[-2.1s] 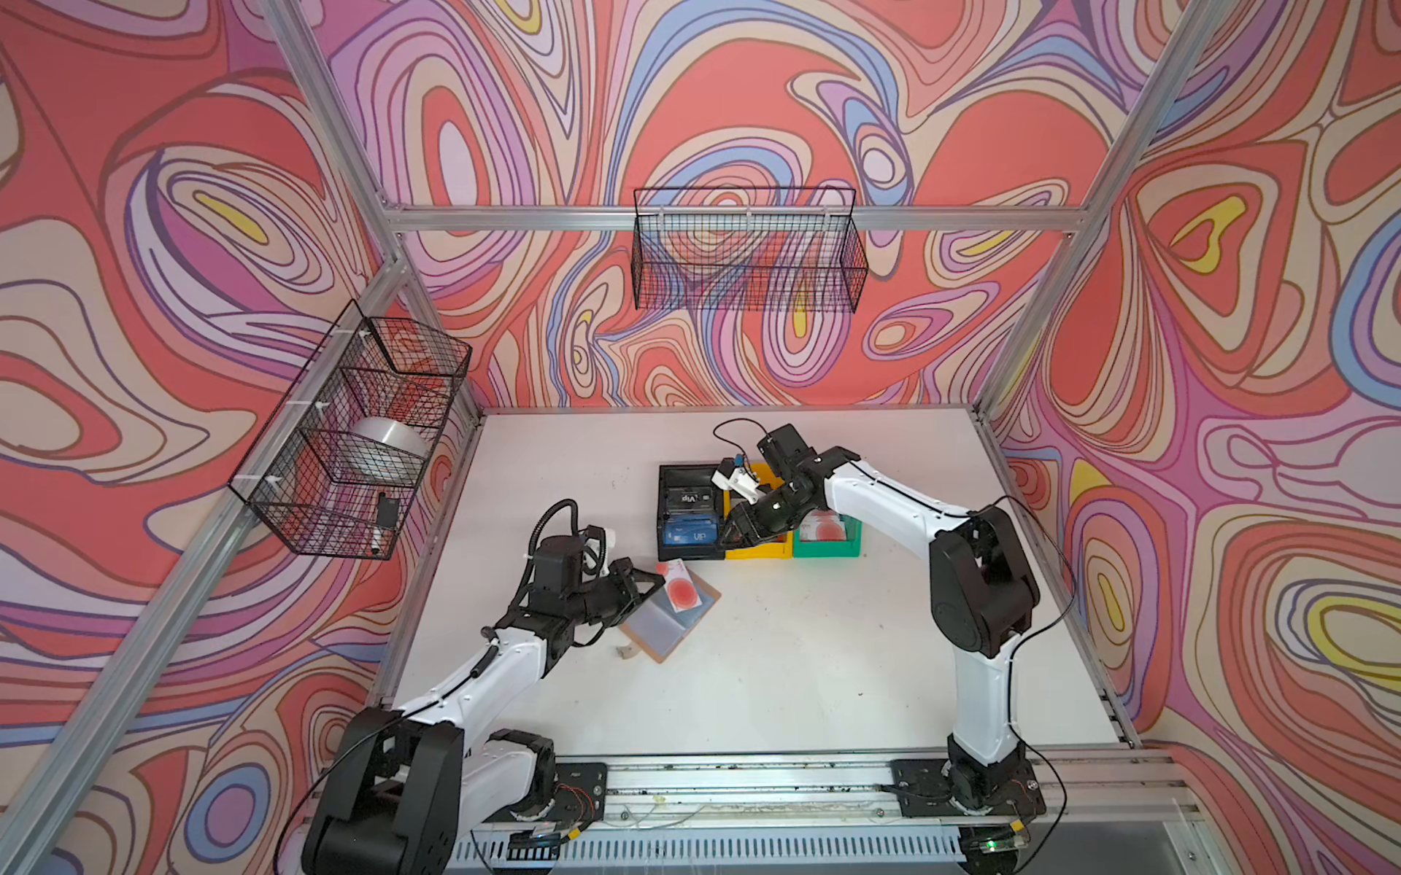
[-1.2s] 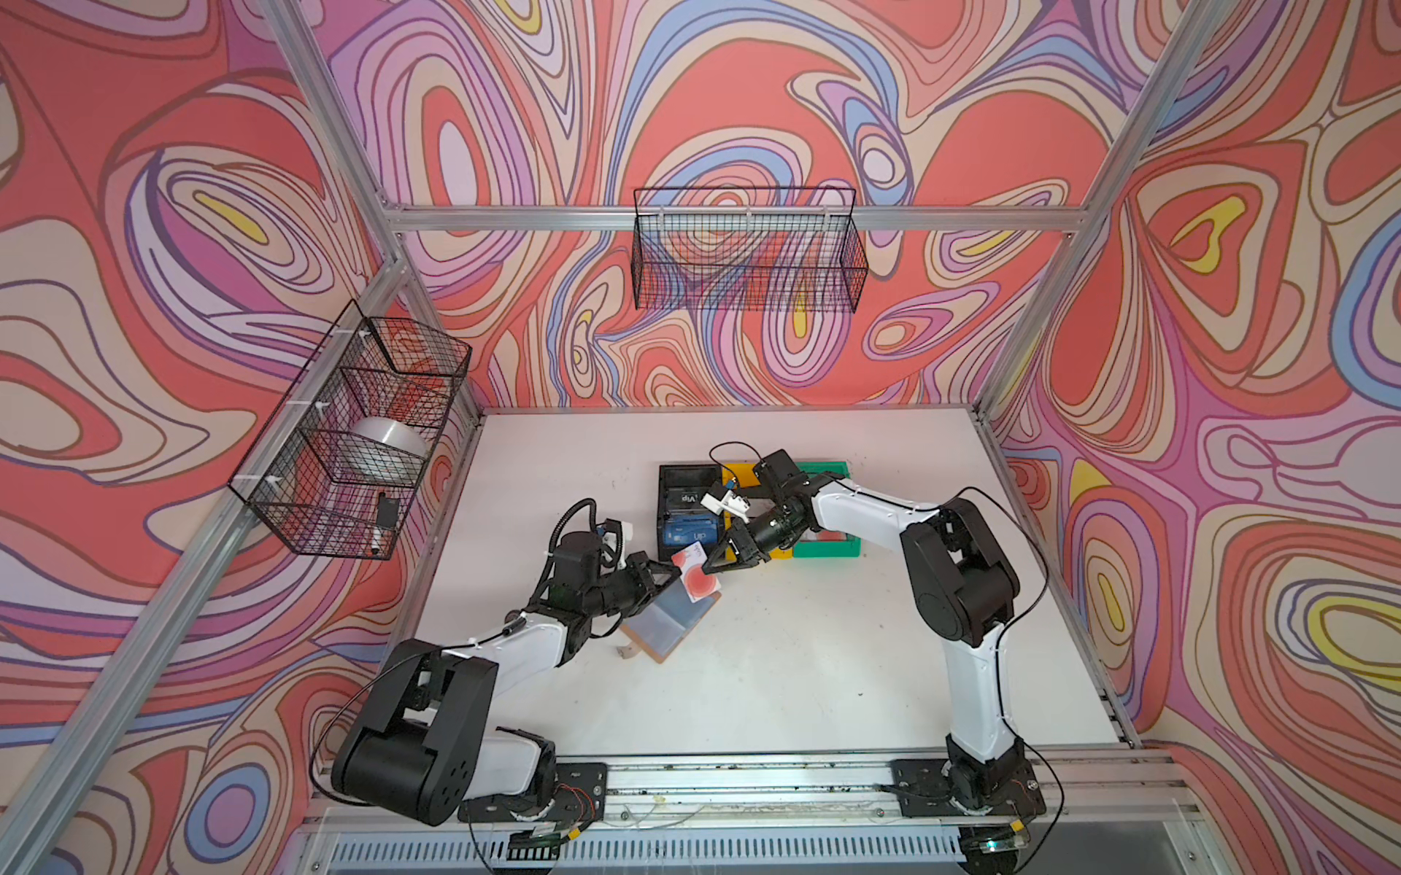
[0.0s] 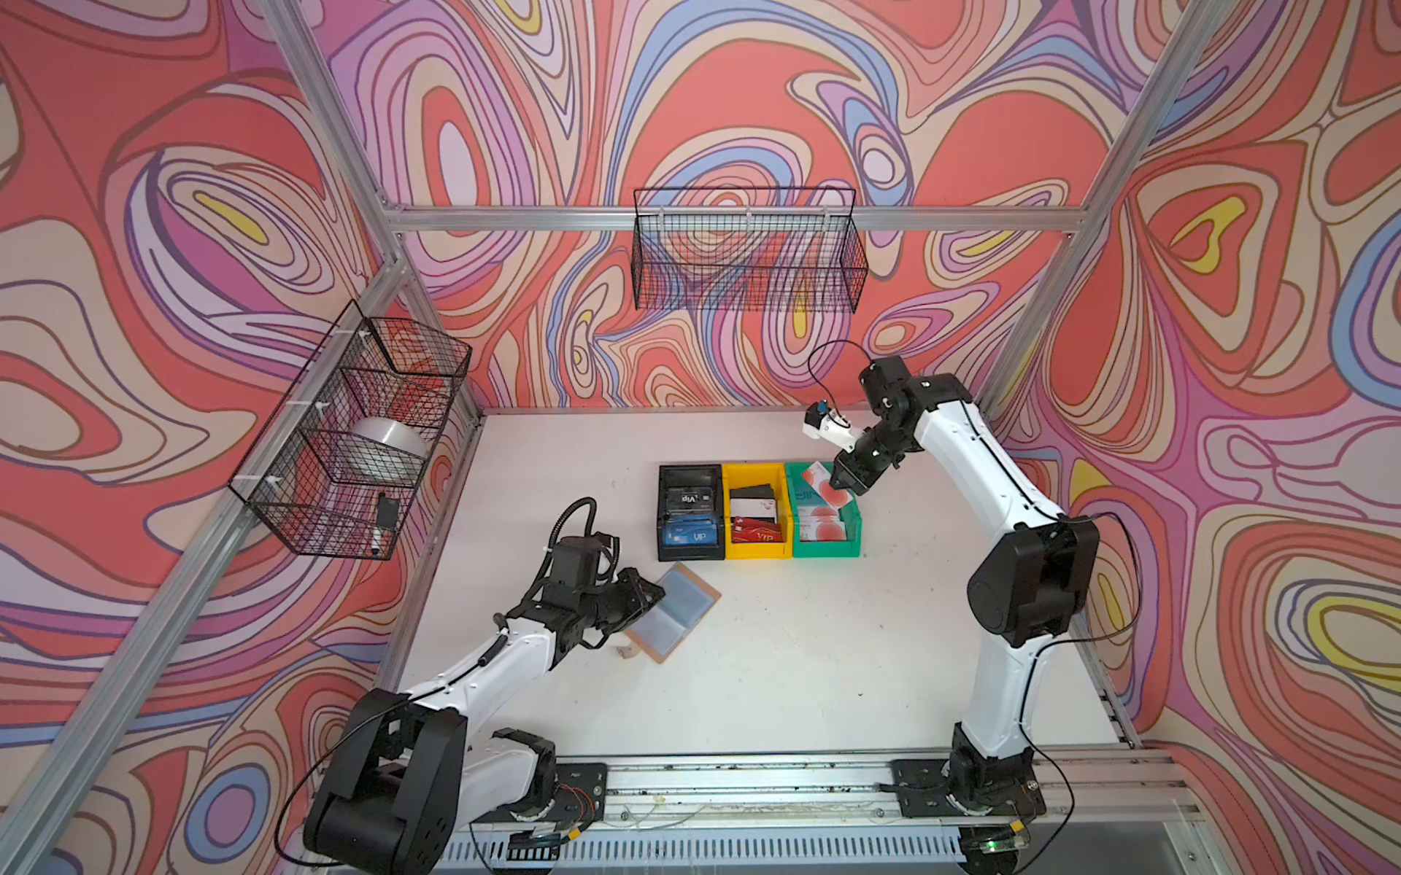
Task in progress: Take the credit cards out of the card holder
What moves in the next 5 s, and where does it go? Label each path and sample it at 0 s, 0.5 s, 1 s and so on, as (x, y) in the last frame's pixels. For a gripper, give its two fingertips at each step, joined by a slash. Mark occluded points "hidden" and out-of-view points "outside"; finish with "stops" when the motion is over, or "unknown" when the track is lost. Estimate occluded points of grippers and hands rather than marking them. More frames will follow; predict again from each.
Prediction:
red and white card: (827, 483) (838, 492) (833, 511) (825, 521) stops
robot's left gripper: (661, 595)/(664, 592) (660, 596)/(663, 594) (659, 597)/(662, 595) (658, 599)/(661, 597) (657, 599)/(661, 597) (655, 598)/(658, 595) (655, 597)/(657, 595) (654, 598)/(656, 595) (653, 598)/(656, 596) (637, 611)/(639, 610) (628, 640)/(630, 639)
robot's right gripper: (834, 485)/(835, 485) (848, 491)/(848, 490) (840, 510)/(841, 509) (836, 522)/(836, 522) (831, 533)/(832, 532) (826, 536)/(827, 530) (822, 533)/(824, 526) (812, 529)/(814, 525) (810, 535)/(812, 527) (811, 495)/(817, 484) (716, 587)/(718, 583)

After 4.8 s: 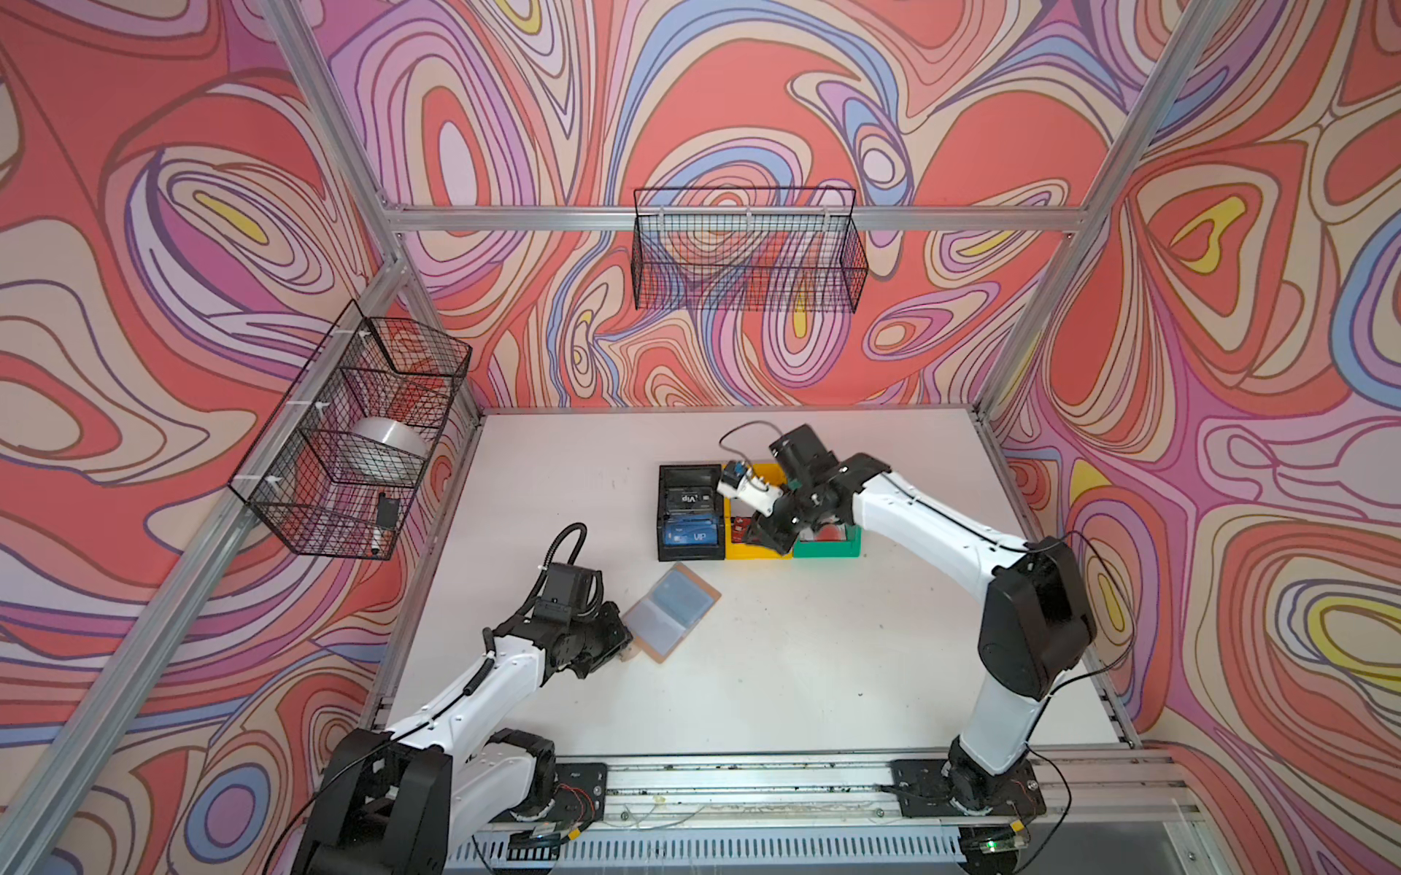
robot's left gripper: (629, 637)/(631, 635) (627, 641)/(629, 639) (630, 639)/(632, 637) (630, 638)/(633, 636) (630, 637)/(633, 636) (643, 613)/(647, 609) (654, 608)/(656, 605) stops
robot's right gripper: (745, 540)/(749, 533) (697, 577)/(699, 575) (697, 585)/(698, 584) (698, 585)/(699, 583) (686, 601)/(687, 600) stops

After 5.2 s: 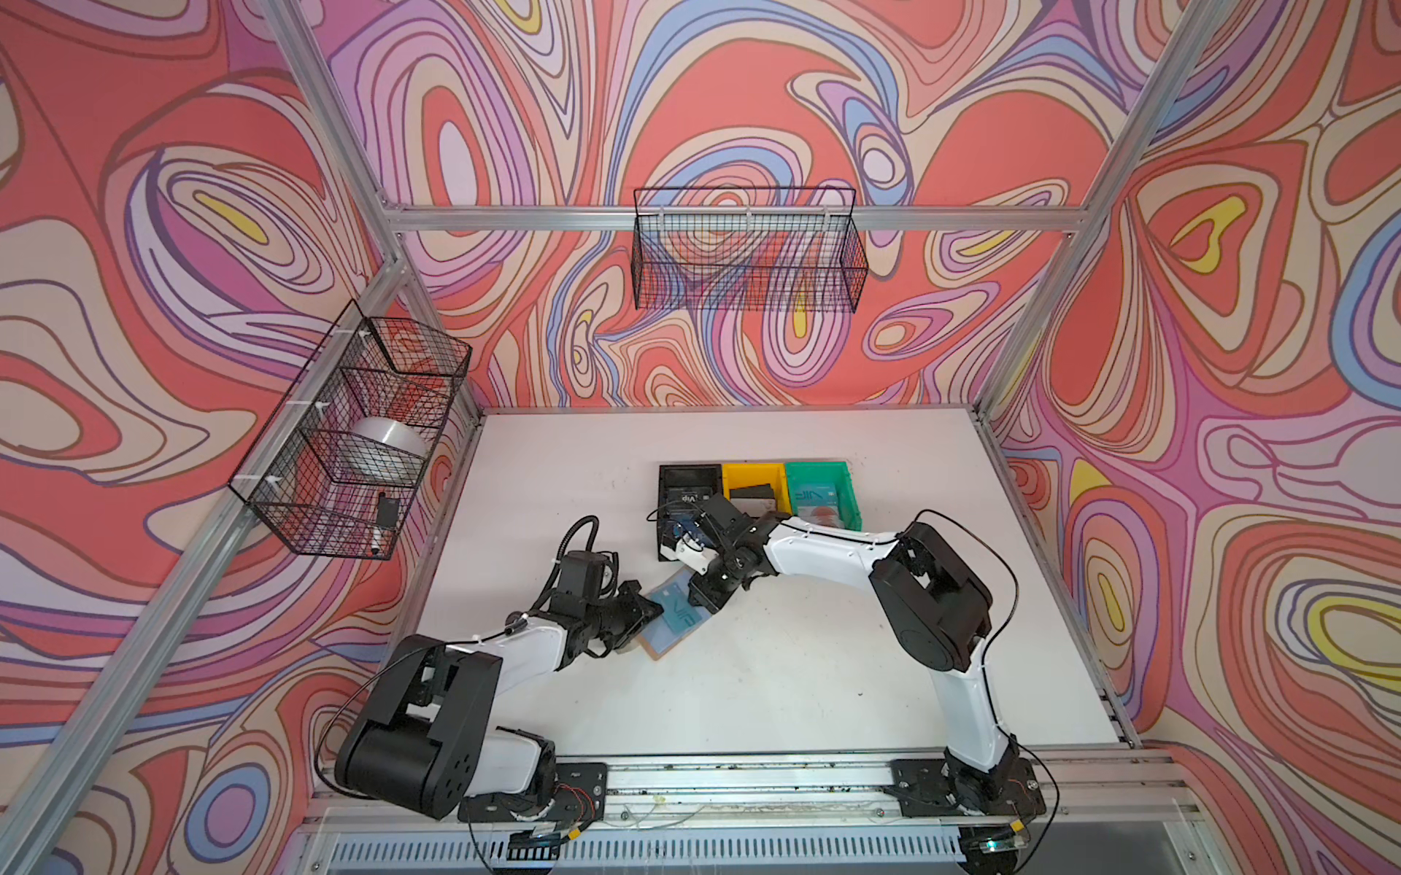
teal card: (674, 610) (664, 618) (648, 627) (647, 619) (671, 588) (701, 562) (709, 556) (711, 553) (724, 550) (773, 509) (811, 498)
robot's left gripper: (662, 611)/(662, 611) (645, 616)/(645, 616) (631, 627)/(631, 627) (631, 626)/(631, 626) (666, 582)/(666, 582) (688, 564)/(688, 564) (696, 561)/(696, 561) (698, 559)/(698, 558) (691, 569)/(692, 567) (680, 571)/(683, 570) (677, 573)/(680, 572)
robot's right gripper: (691, 603)/(693, 600) (690, 601)/(692, 598) (690, 600)/(693, 596) (694, 593)/(699, 588) (733, 525)/(746, 517) (726, 547)/(733, 546) (716, 554)/(721, 553) (715, 553)/(715, 553) (724, 556)/(724, 556) (783, 494)/(784, 495) (823, 489)/(823, 489)

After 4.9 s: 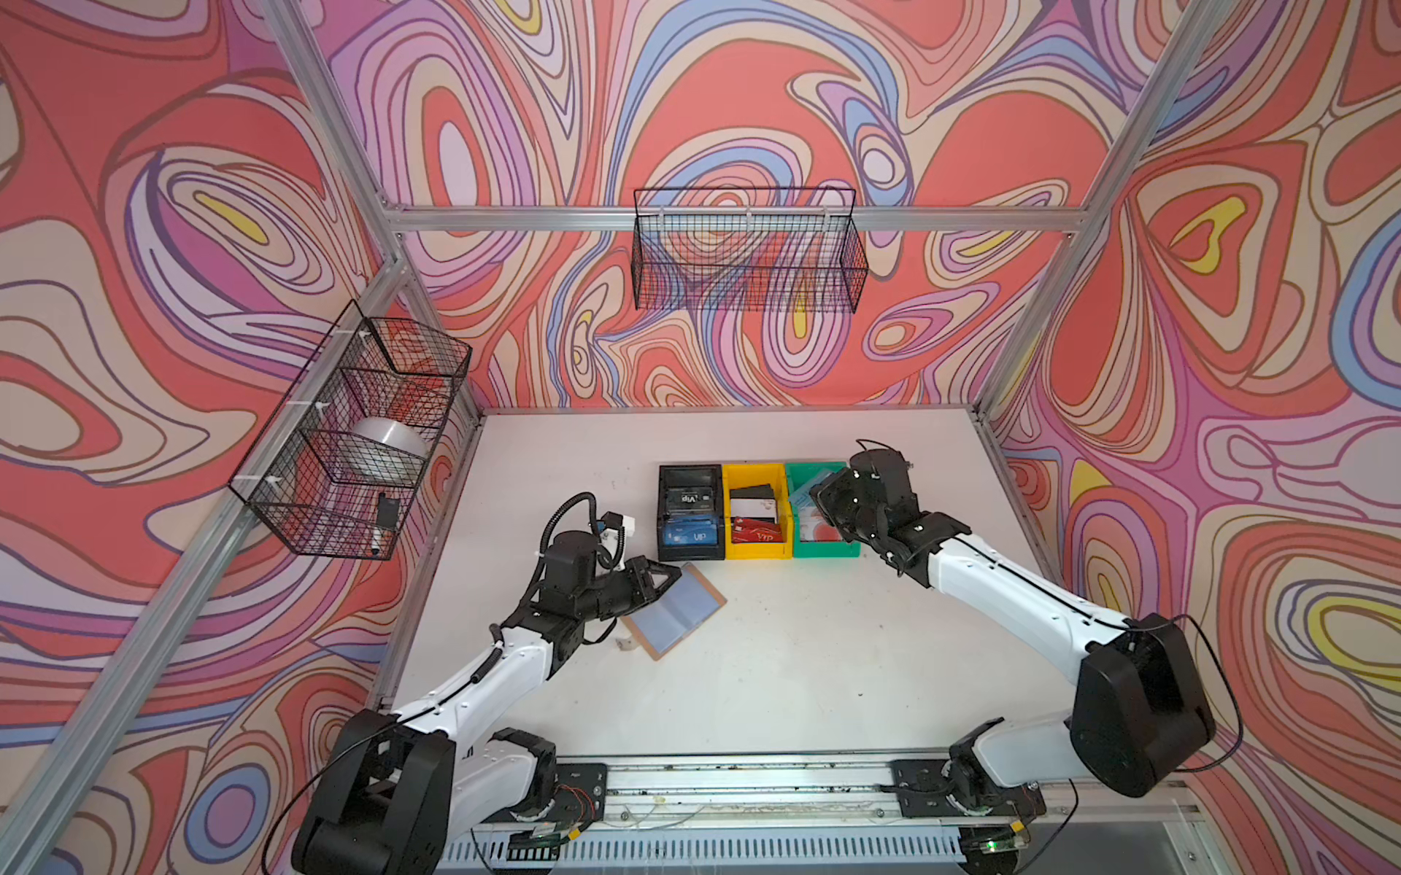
robot's right gripper: (814, 487)/(815, 488) (827, 483)/(827, 484) (828, 492)/(828, 493) (828, 484)/(828, 485) (823, 479)/(823, 480) (826, 479)/(826, 480) (821, 476)/(821, 477) (816, 481)/(816, 482) (815, 458)/(814, 498) (818, 448)/(817, 493) (833, 450)/(833, 498)

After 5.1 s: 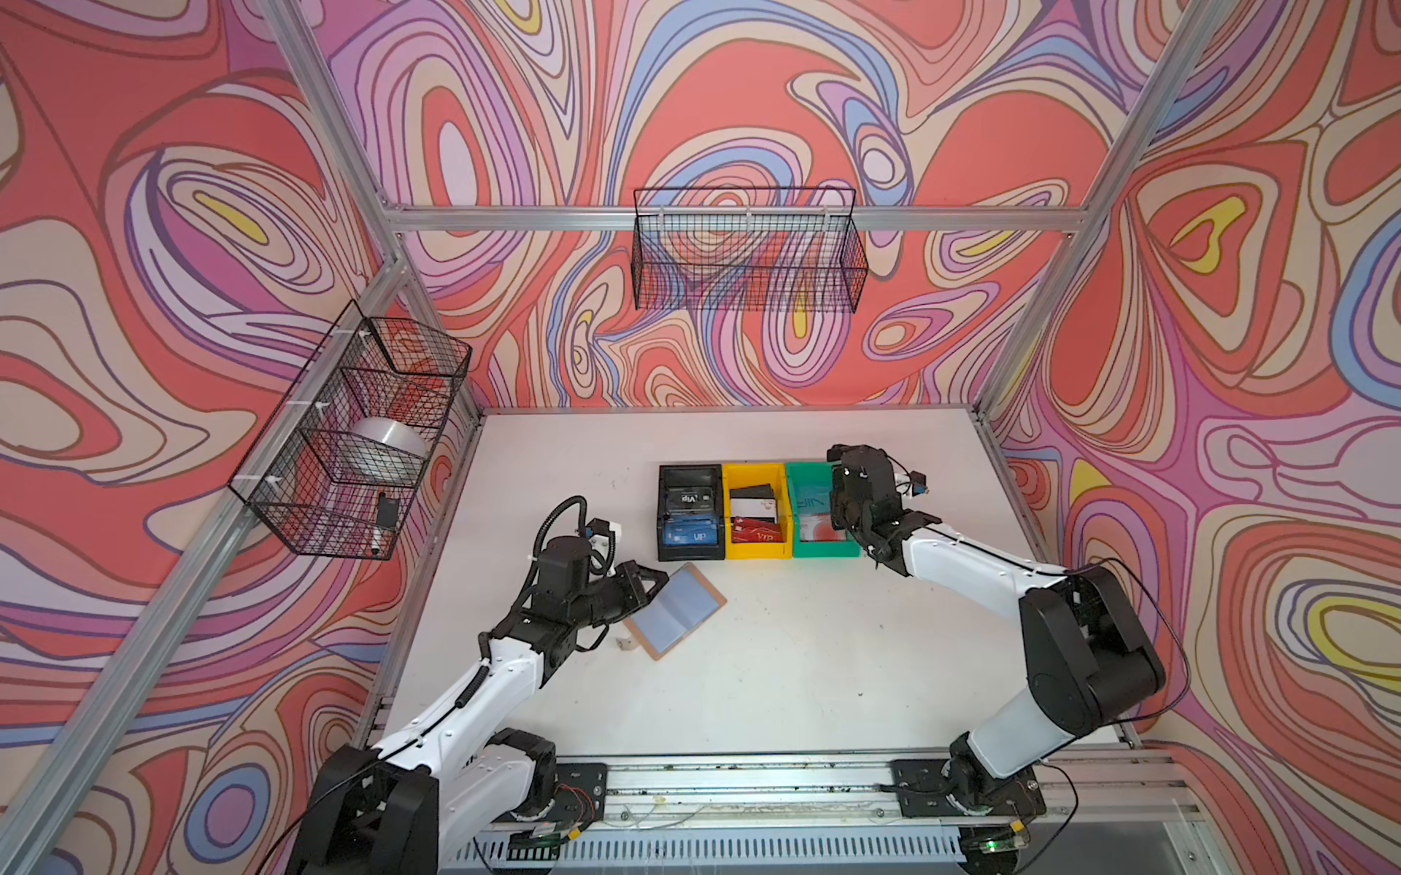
robot's left gripper: (664, 579)/(668, 577) (627, 551)/(634, 548) (541, 544)/(583, 535) (526, 542)/(569, 535) (544, 546)/(581, 542) (545, 528)/(594, 527) stops
robot's right gripper: (838, 446)/(841, 494) (831, 404)/(882, 419) (852, 501)/(906, 491) (859, 512)/(910, 507) (878, 512)/(931, 514) stops

